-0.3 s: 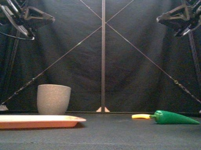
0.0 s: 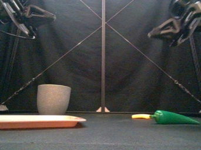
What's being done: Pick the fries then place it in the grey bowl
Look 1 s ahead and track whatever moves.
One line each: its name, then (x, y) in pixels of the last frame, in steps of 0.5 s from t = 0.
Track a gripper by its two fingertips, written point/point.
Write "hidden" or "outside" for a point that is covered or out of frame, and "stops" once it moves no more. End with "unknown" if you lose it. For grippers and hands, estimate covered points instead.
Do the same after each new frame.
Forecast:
right gripper: (149, 35)/(150, 37) (144, 77)/(140, 70) (145, 96)/(141, 90)

